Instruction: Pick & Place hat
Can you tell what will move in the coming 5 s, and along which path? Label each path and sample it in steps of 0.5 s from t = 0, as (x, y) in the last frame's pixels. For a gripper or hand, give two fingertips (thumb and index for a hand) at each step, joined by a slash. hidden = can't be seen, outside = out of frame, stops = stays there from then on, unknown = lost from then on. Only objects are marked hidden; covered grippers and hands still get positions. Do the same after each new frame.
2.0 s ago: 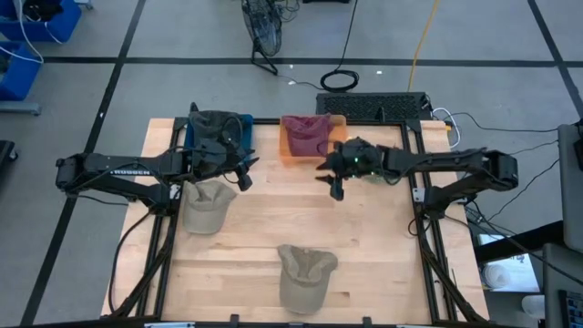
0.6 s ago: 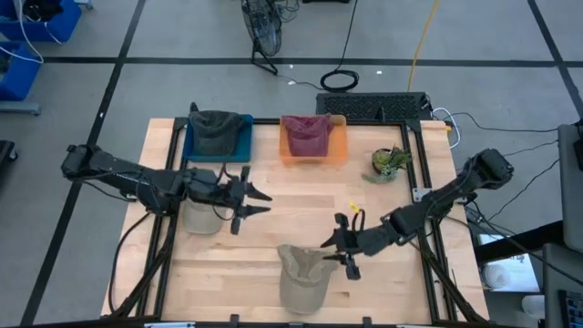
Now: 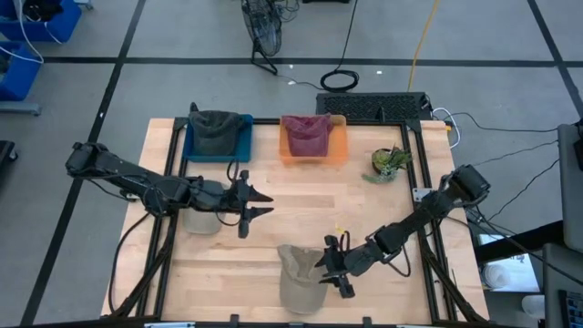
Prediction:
khaki baseball cap: (305, 277) (304, 276) (307, 266) (312, 228) (310, 197) (307, 171) (303, 144) (304, 140) (305, 138) (306, 135) (307, 133)
robot's left gripper: (275, 201)/(275, 209) (274, 209)/(273, 218) (274, 209)/(273, 218) (275, 203)/(275, 211) (275, 185)/(276, 193) (277, 167)/(280, 174) (280, 147)/(284, 155) (281, 144)/(283, 152) (278, 133)/(281, 140) (278, 136)/(281, 143) (278, 138)/(281, 145)
robot's right gripper: (318, 283)/(314, 269) (312, 282)/(310, 269) (316, 271)/(316, 271) (320, 225)/(320, 225) (313, 169)/(313, 169) (307, 147)/(307, 147) (310, 136)/(310, 136) (313, 132)/(313, 132) (314, 126)/(314, 126) stops

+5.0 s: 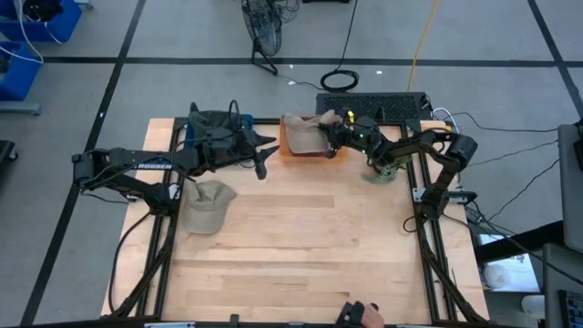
robot's right gripper: (317, 123)/(317, 123) (313, 112)/(313, 112) (315, 128)/(315, 128) (315, 128)/(315, 126) (308, 130)/(310, 124) (300, 138)/(302, 135) (304, 141)/(307, 137) (307, 139)/(310, 136) (311, 140)/(314, 137) (315, 132)/(318, 129) (326, 136)/(329, 133)

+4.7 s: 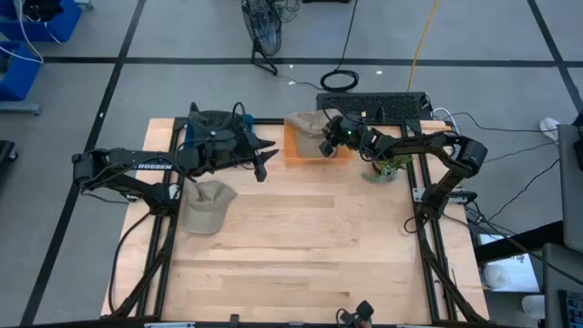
human hand: outside outside outside (309, 68)/(311, 72) (307, 81)/(309, 85) outside outside outside outside outside outside
robot's left gripper: (277, 143)/(280, 149) (277, 142)/(280, 149) (276, 143)/(279, 150) (278, 139)/(281, 146) (277, 138)/(280, 145) (277, 141)/(279, 147) (276, 141)/(279, 148) (271, 148)/(274, 155) (267, 169)/(269, 175) (228, 191)/(231, 197) (206, 200)/(211, 212)
robot's right gripper: (322, 128)/(325, 125) (323, 136)/(327, 133) (323, 129)/(326, 126) (321, 141)/(324, 138) (322, 147)/(325, 144) (323, 140)/(326, 136) (324, 140)/(326, 136) (324, 139)/(326, 135) (328, 147)/(329, 143) (329, 154)/(329, 150) (331, 163)/(331, 158)

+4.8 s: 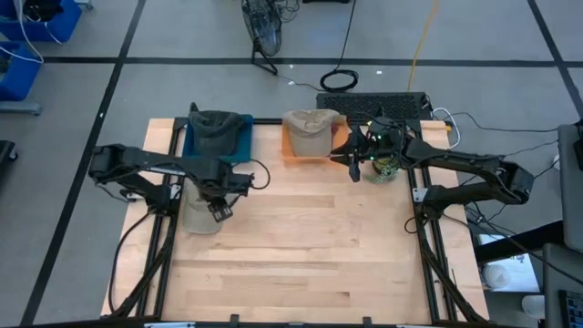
khaki baseball cap: (207, 206) (205, 205) (203, 205) (202, 204) (226, 198) (267, 168) (297, 143) (305, 130) (304, 143) (304, 178) (304, 199)
robot's left gripper: (209, 197)/(213, 205) (203, 203)/(208, 218) (200, 202)/(204, 213) (199, 207)/(200, 208) (217, 203)/(217, 204) (272, 161)/(272, 161) (295, 142)/(296, 143) (297, 132)/(297, 132) (297, 149)/(298, 150) (298, 191)/(298, 191) (296, 185)/(298, 195)
robot's right gripper: (329, 157)/(330, 153) (334, 169)/(335, 165) (334, 171)/(334, 166) (333, 170)/(333, 165) (339, 166)/(339, 161) (351, 154)/(352, 149) (353, 151)/(354, 146) (355, 149)/(356, 144) (354, 154)/(356, 149) (352, 150)/(354, 145) (351, 156)/(353, 151)

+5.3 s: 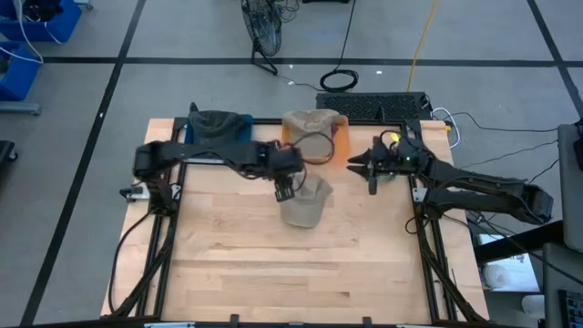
khaki baseball cap: (304, 199) (304, 199) (304, 199) (304, 196) (306, 177) (307, 152) (309, 133) stops
robot's left gripper: (288, 168)/(291, 179) (283, 146)/(285, 152) (279, 149)/(280, 154) (271, 150)/(272, 155) (270, 152)/(271, 157) (271, 150)/(272, 155) (273, 154)/(274, 159) (276, 151)/(277, 156) (277, 146)/(279, 150) (290, 143)/(291, 148) (290, 119)/(292, 123)
robot's right gripper: (346, 165)/(347, 160) (319, 190)/(319, 183) (294, 201)/(296, 192) (298, 199)/(299, 193) (304, 189)/(304, 188) (302, 146)/(302, 146) (304, 132)/(304, 132) (302, 135)/(302, 130) (307, 131)/(308, 123) (319, 138)/(321, 131) (327, 124)/(329, 121)

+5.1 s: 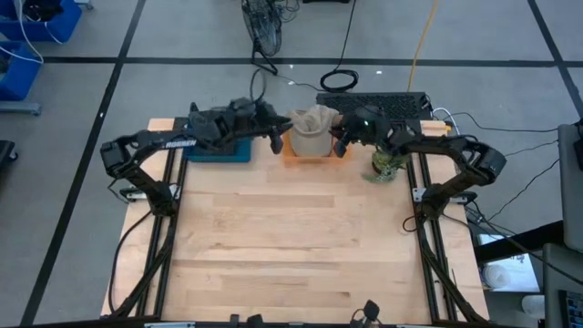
robot's left gripper: (292, 120)/(294, 124) (291, 130)/(293, 135) (298, 127)/(300, 131) (297, 116)/(300, 120) (288, 119)/(291, 122) (294, 118)/(297, 121) (295, 118)/(297, 122) (293, 120)/(295, 124) (285, 124)/(288, 128) (291, 120)/(293, 124) (301, 136)/(302, 141)
robot's right gripper: (327, 129)/(328, 127) (325, 138)/(325, 136) (329, 124)/(329, 124) (326, 115)/(326, 115) (326, 119)/(326, 119) (329, 120)/(329, 120) (321, 120)/(321, 120) (324, 129)/(324, 129) (323, 126)/(323, 126) (321, 125)/(321, 125) (315, 136)/(315, 136)

